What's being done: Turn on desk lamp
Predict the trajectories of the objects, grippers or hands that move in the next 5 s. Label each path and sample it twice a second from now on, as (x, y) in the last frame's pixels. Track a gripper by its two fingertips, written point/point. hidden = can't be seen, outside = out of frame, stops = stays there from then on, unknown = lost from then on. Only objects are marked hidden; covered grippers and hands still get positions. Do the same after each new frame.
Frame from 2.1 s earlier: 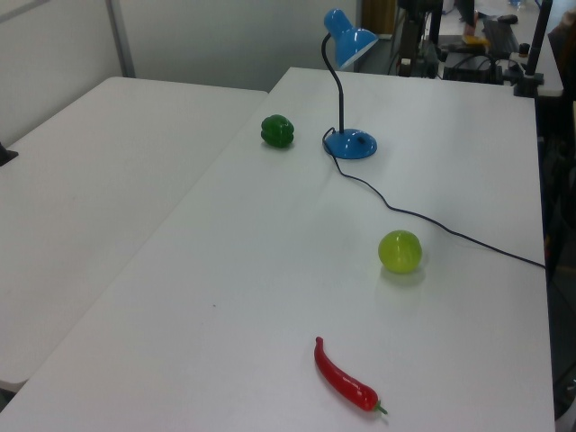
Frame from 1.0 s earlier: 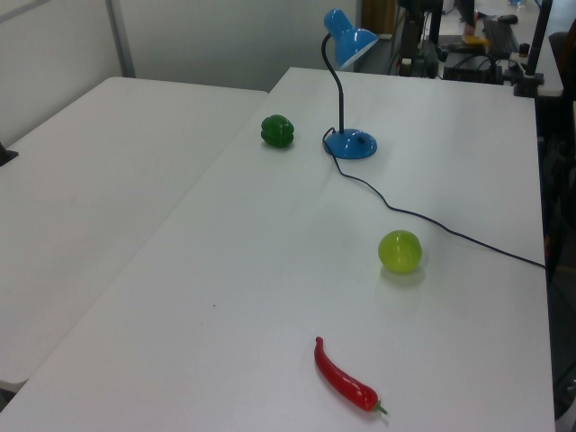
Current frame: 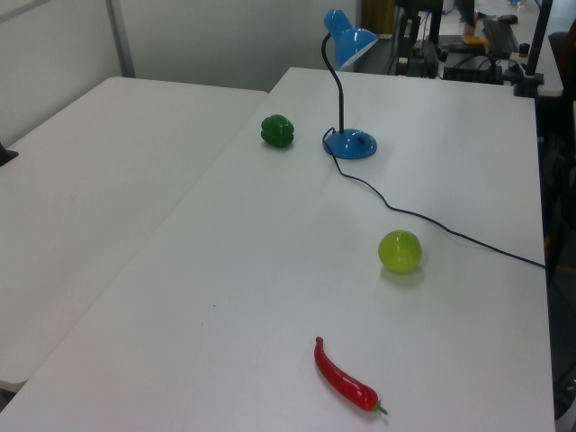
gripper: (401, 74)/(401, 74) (401, 81)/(401, 82) (410, 96)/(410, 96) (411, 108)/(411, 109) (408, 124)/(408, 124) (390, 135)/(390, 135) (376, 129)/(375, 129) (370, 129)/(370, 129) (364, 130)/(364, 130) stops

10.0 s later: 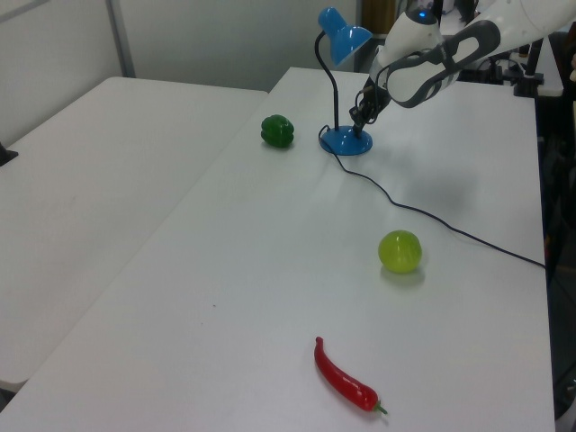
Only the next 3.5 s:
gripper: (357, 130)/(356, 130) (356, 131)/(356, 131) (356, 132)/(356, 132) (356, 131)/(356, 131) (368, 127)/(368, 127) (398, 134)/(395, 136) (426, 98)/(415, 107) (444, 46)/(432, 56)

